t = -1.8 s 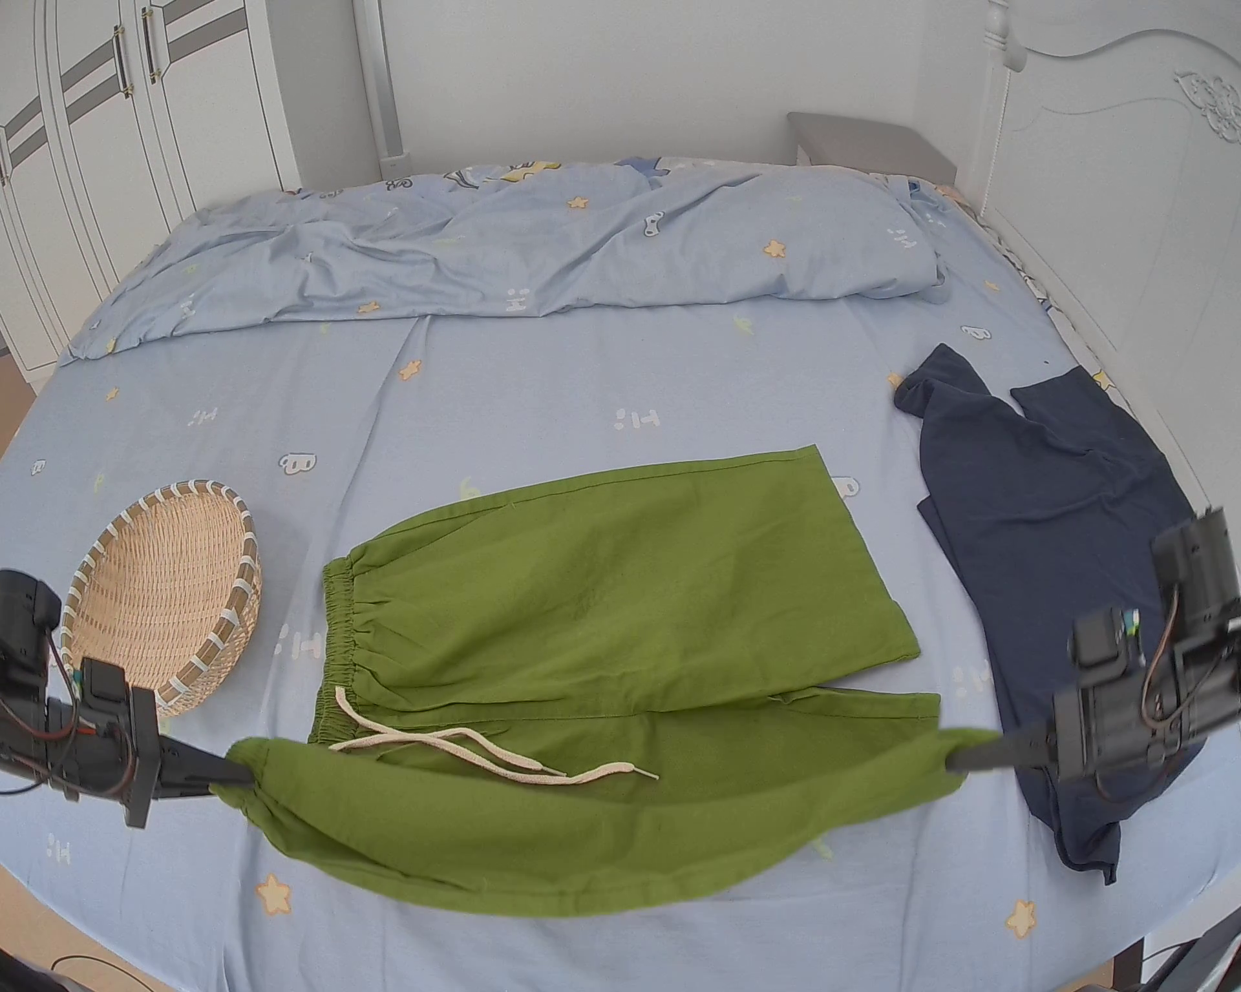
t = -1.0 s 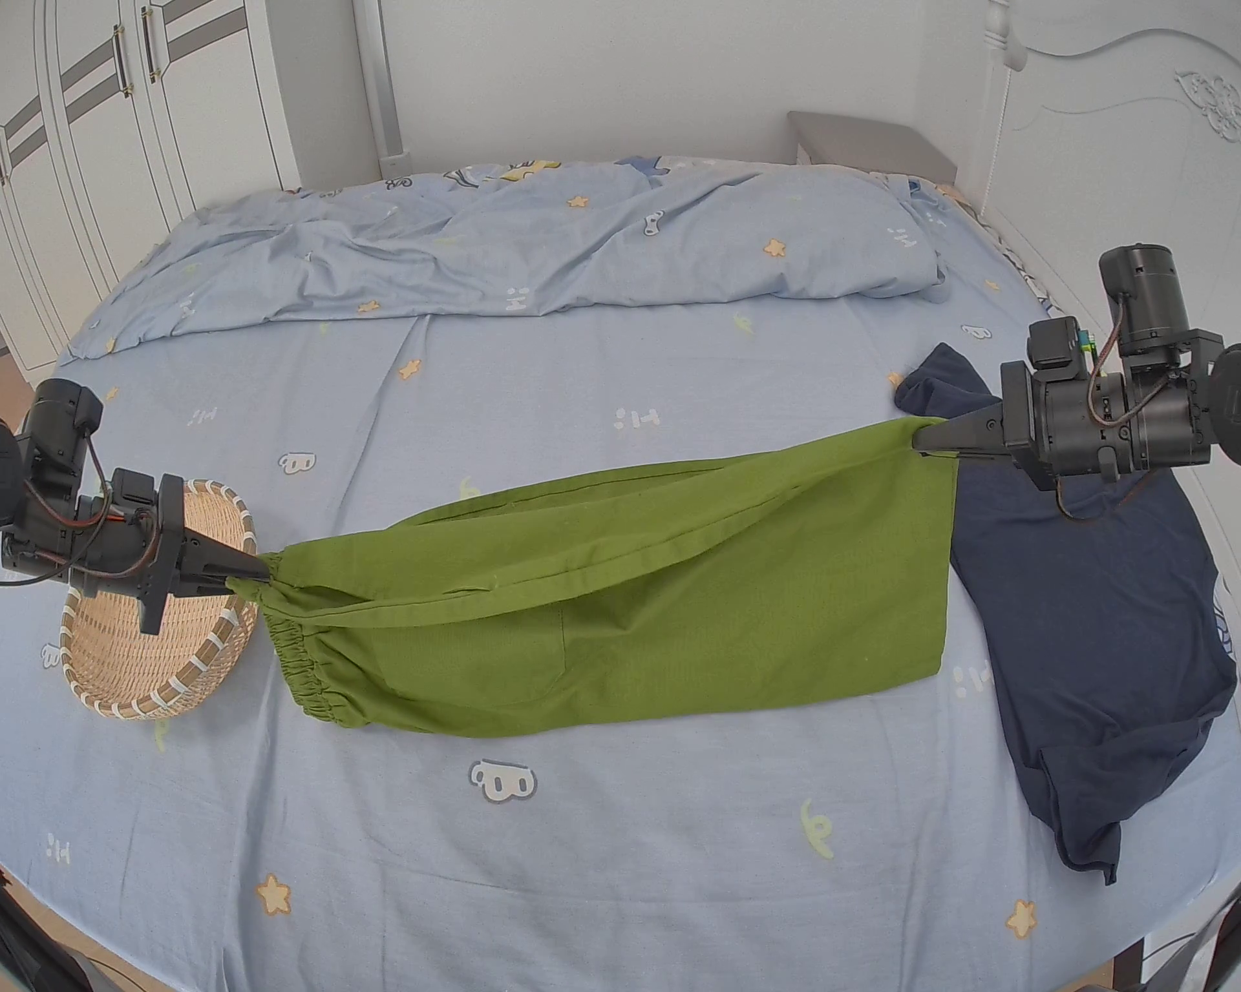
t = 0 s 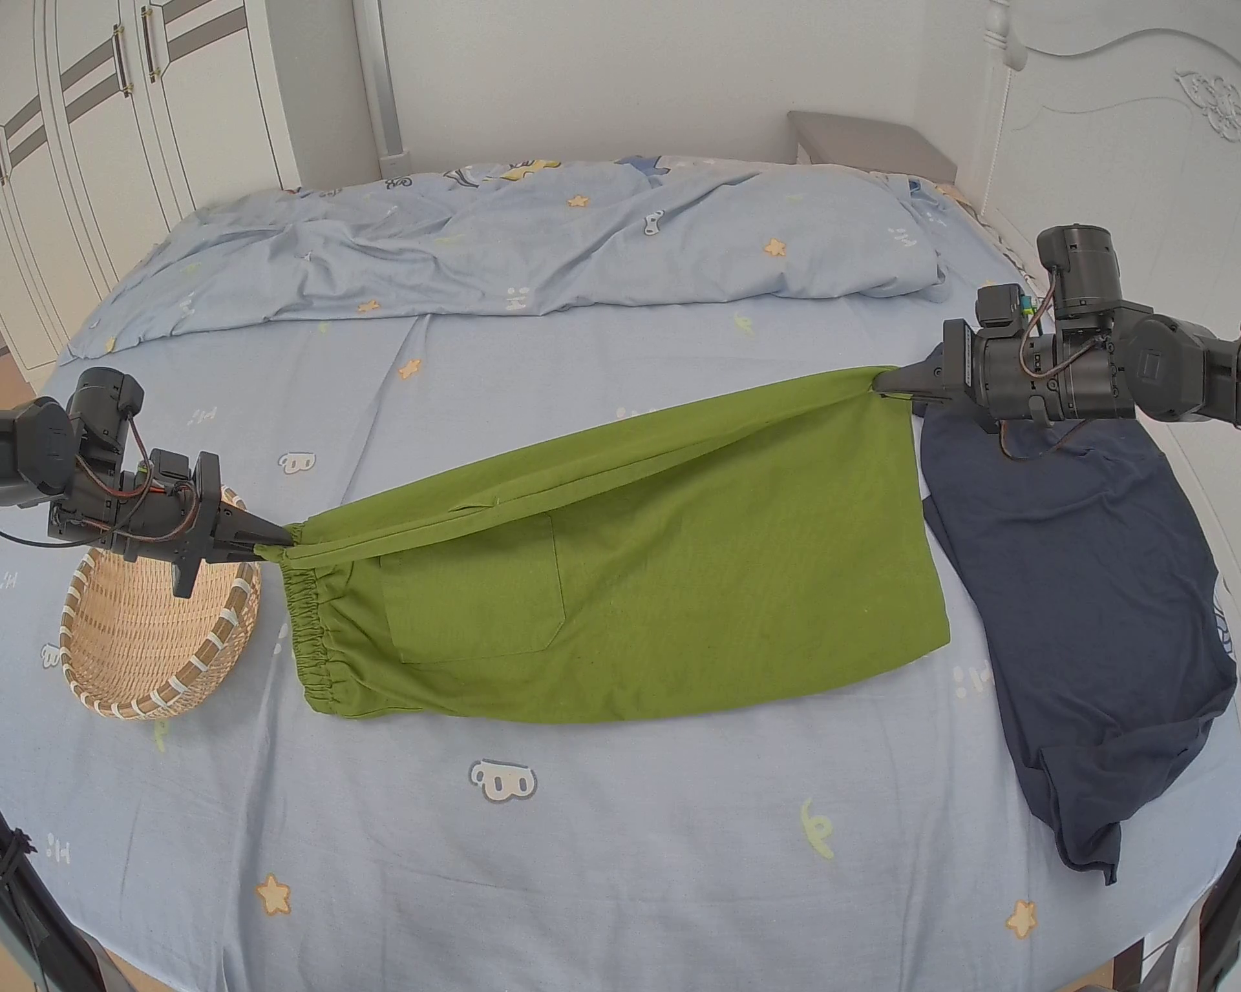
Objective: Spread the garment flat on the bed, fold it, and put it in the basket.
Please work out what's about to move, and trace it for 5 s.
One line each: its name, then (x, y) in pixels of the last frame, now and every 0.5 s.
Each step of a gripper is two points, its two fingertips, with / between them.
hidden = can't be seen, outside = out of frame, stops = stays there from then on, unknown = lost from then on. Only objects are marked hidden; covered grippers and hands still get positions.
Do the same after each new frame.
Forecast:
green shorts: (626, 572) (624, 581) (622, 590) (620, 597) (620, 597) (620, 597) (620, 597) (620, 597) (620, 596) (603, 592) (591, 592)
robot's left gripper: (277, 544)/(281, 536) (293, 558)/(297, 550) (303, 565)/(323, 529) (294, 577)/(333, 504) (318, 551)/(359, 480) (313, 613)/(353, 556) (316, 643)/(356, 599) (335, 633)/(376, 599) (353, 637)/(376, 612) (348, 605)/(352, 596) (325, 592)/(328, 583)
robot's right gripper: (879, 387)/(884, 390) (854, 413)/(858, 416) (859, 423)/(868, 428) (825, 445)/(877, 471) (847, 500)/(897, 524) (869, 502)/(915, 528) (866, 504)/(912, 529) (862, 506)/(909, 532) (863, 502)/(910, 528) (837, 542)/(885, 565) (823, 574)/(871, 596)

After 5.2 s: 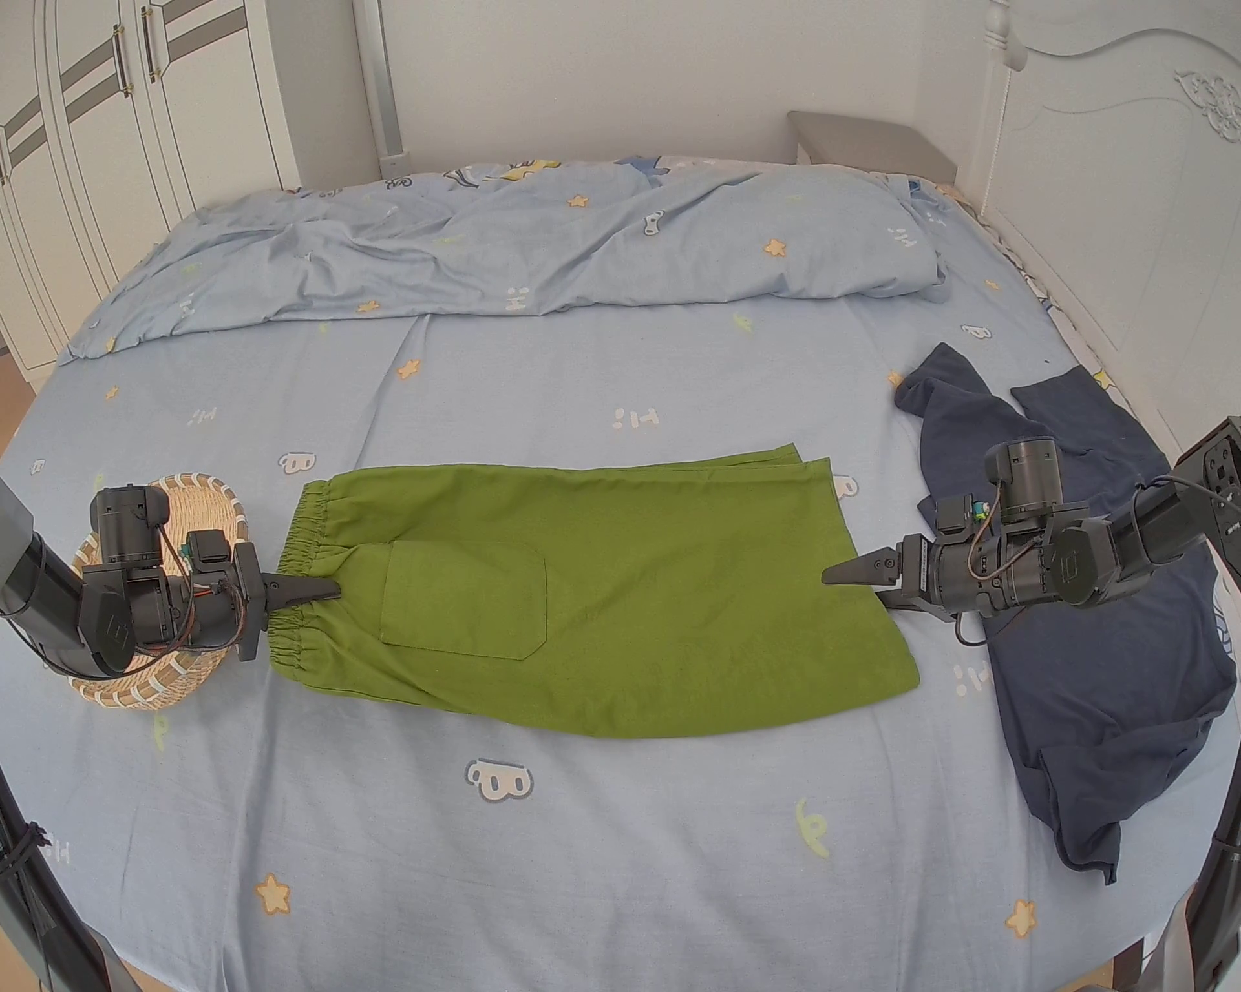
green shorts: (591, 593) (595, 595) (595, 595) (600, 603) (613, 642) (620, 755) (599, 830) (551, 822) (503, 815) (466, 802) (487, 800)
robot's left gripper: (326, 592)/(329, 583) (333, 593)/(336, 584) (333, 592)/(336, 583) (332, 591)/(335, 582) (323, 647)/(328, 638) (315, 764)/(321, 758) (288, 831)/(295, 828) (274, 825)/(281, 823) (193, 774)/(202, 771) (166, 728)/(178, 727) (251, 735)/(266, 737)
robot's right gripper: (821, 581)/(869, 603) (796, 607)/(846, 626) (817, 609)/(845, 623) (842, 608)/(845, 610) (880, 614)/(884, 617) (909, 792)/(913, 792) (902, 864)/(905, 863) (882, 850)/(925, 832) (924, 737)/(966, 725) (956, 663)/(995, 656) (961, 658)/(1000, 653)

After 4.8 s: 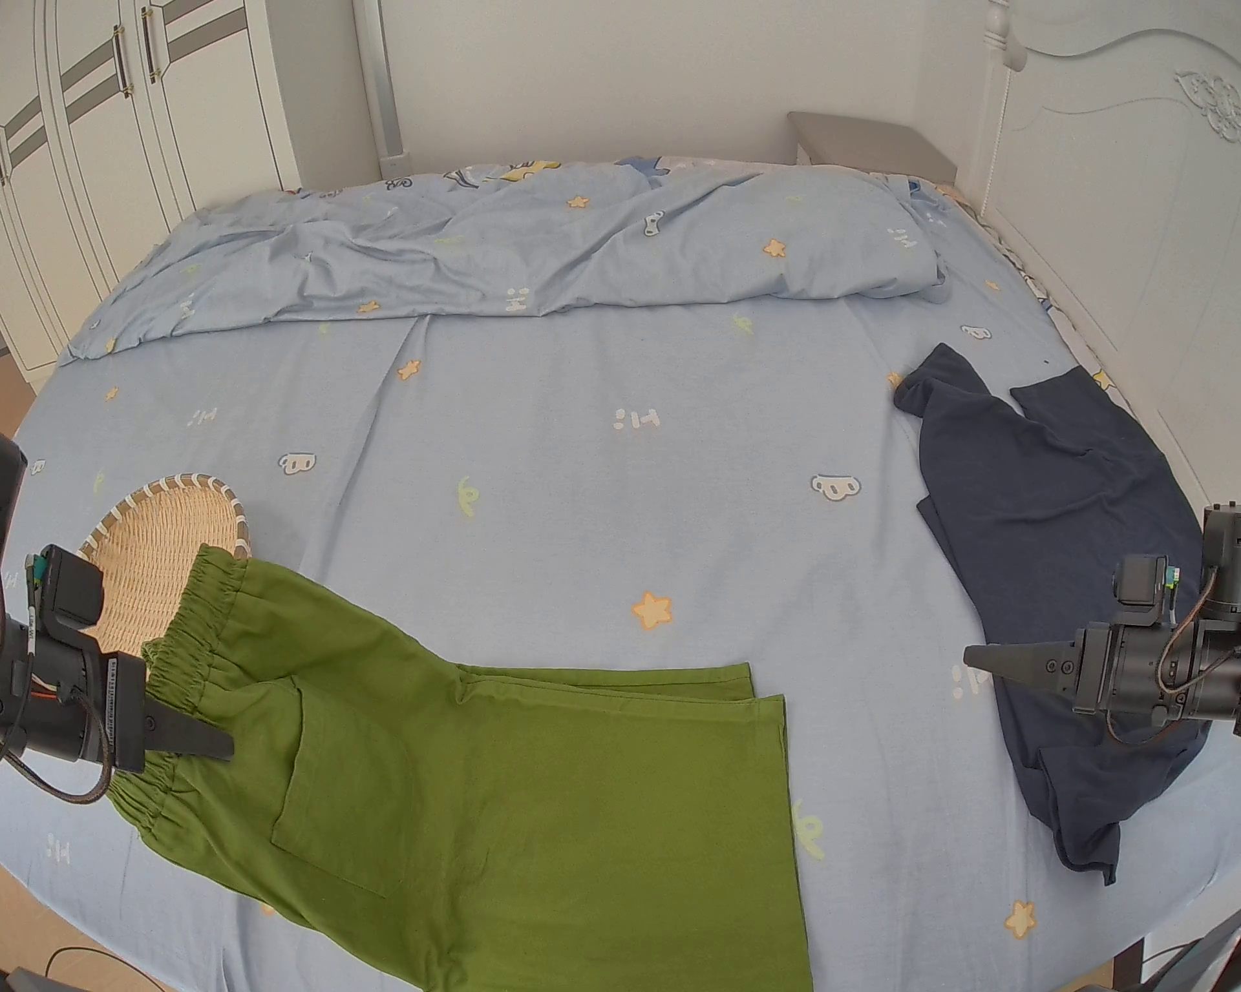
green shorts: (473, 800) (508, 800) (567, 806) (608, 813) (621, 821) (626, 827) (626, 827) (626, 827) (626, 827) (630, 827) (636, 833)
robot's left gripper: (209, 730)/(222, 731) (333, 729)/(350, 732) (510, 760)/(532, 766) (623, 786)/(647, 794) (688, 784)/(761, 801) (681, 769)/(831, 778) (468, 761)/(562, 724) (403, 795)/(470, 763) (478, 843)/(544, 825) (527, 822)/(585, 801) (553, 843)/(558, 840)
robot's right gripper: (961, 658)/(1000, 652) (958, 659)/(998, 655) (947, 671)/(988, 667) (945, 673)/(987, 669) (945, 675)/(987, 670) (945, 676)/(987, 671) (948, 672)/(989, 666) (966, 663)/(1003, 651) (974, 656)/(1009, 642) (974, 655)/(1009, 641) (983, 614)/(1015, 611)

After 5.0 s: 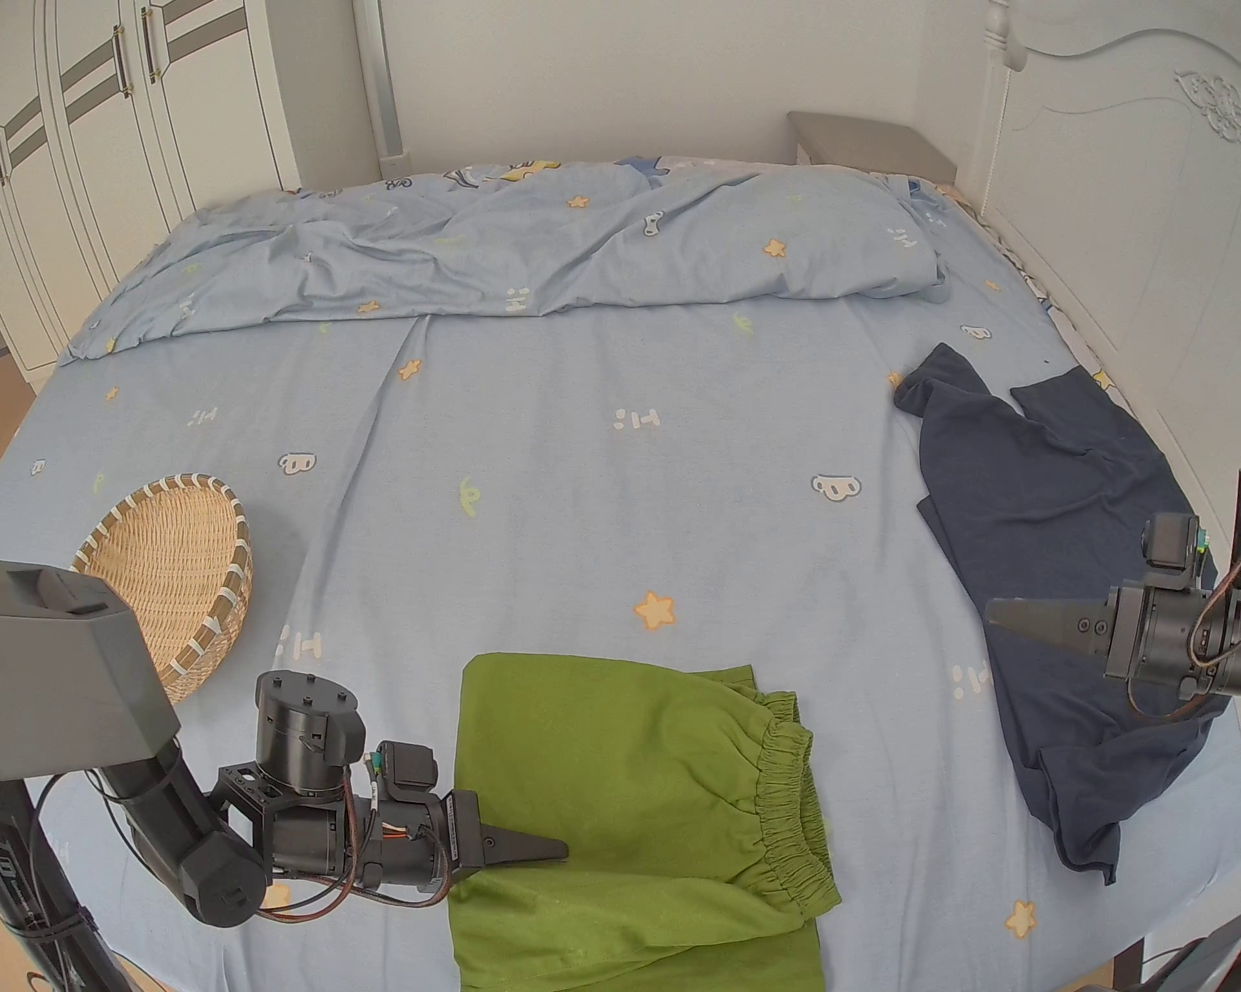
green shorts: (636, 833) (561, 823) (503, 801) (489, 782) (484, 763) (452, 693) (419, 624) (363, 567) (301, 513) (309, 581) (314, 634)
woven basket: (155, 591) (155, 591) (159, 592) (189, 598) (234, 609) (258, 614) (282, 619) stops
robot's left gripper: (553, 843)/(558, 840) (511, 839)/(518, 836) (434, 760)/(441, 757) (452, 773)/(459, 770) (455, 780)/(463, 779) (442, 722)/(450, 723) (400, 606)/(408, 609) (280, 359)/(287, 359) (222, 398)/(227, 395) (242, 604)/(247, 599) (241, 616)/(245, 610)
robot's right gripper: (983, 614)/(1015, 611) (996, 553)/(1025, 567) (995, 550)/(1024, 569) (995, 548)/(1024, 567) (996, 547)/(1025, 566) (985, 565)/(1014, 578) (994, 560)/(1020, 570) (999, 557)/(1024, 567) stops

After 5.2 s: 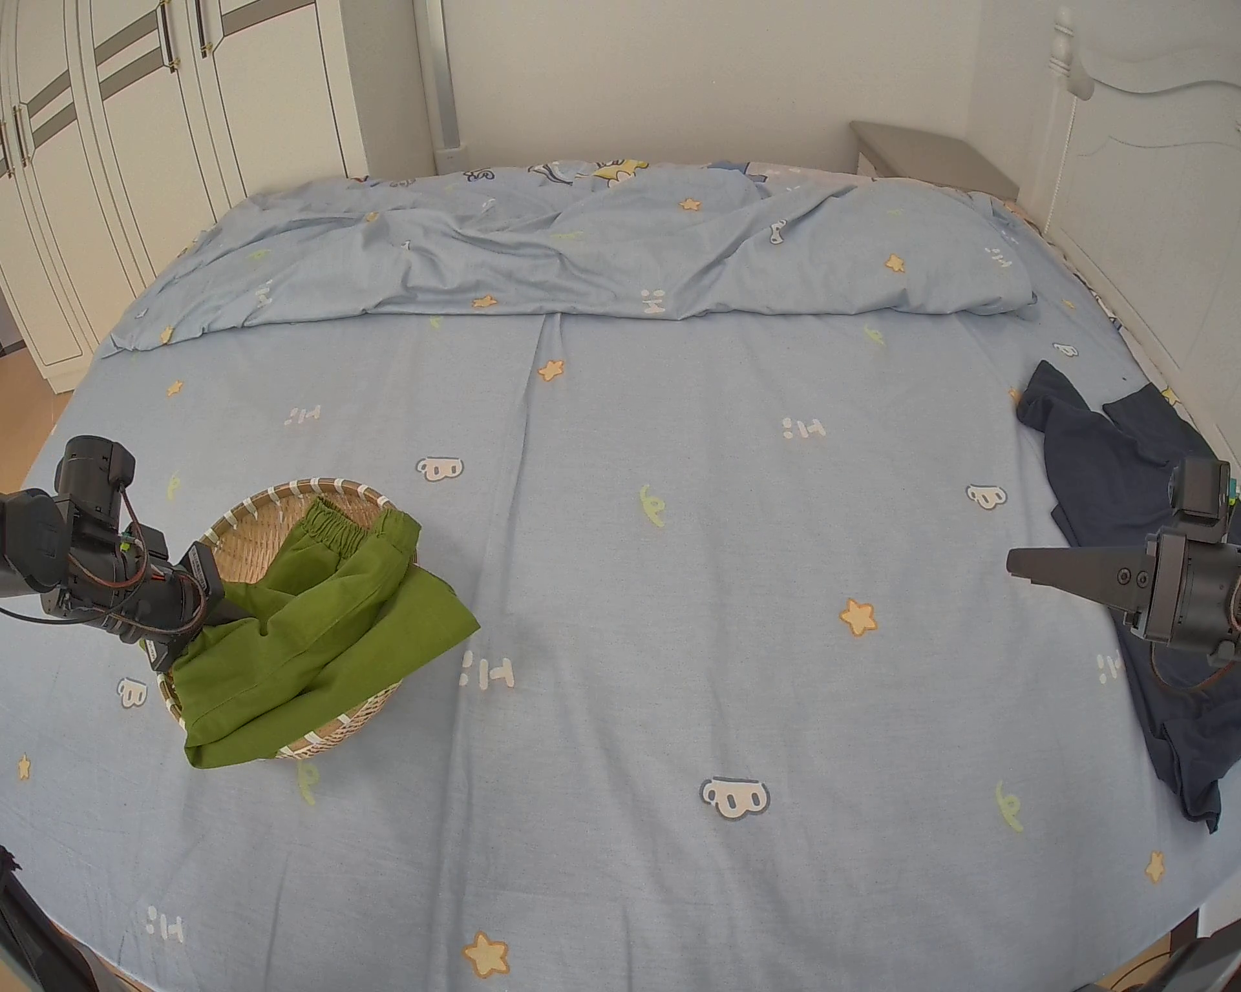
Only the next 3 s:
green shorts: (310, 630) (293, 649) stops
robot's left gripper: (245, 623)/(250, 617) (208, 632)/(262, 569) (150, 573)/(207, 502) (74, 573)/(134, 506) (6, 799)/(38, 796) (58, 855)/(110, 883) (45, 822)/(127, 868)
robot's right gripper: (1004, 565)/(1025, 572) (1001, 568)/(1023, 575) (1001, 569)/(1023, 575) (1025, 632)/(1044, 606) (1104, 815)/(1127, 738) (1106, 931)/(1140, 834) (1147, 856)/(1208, 798)

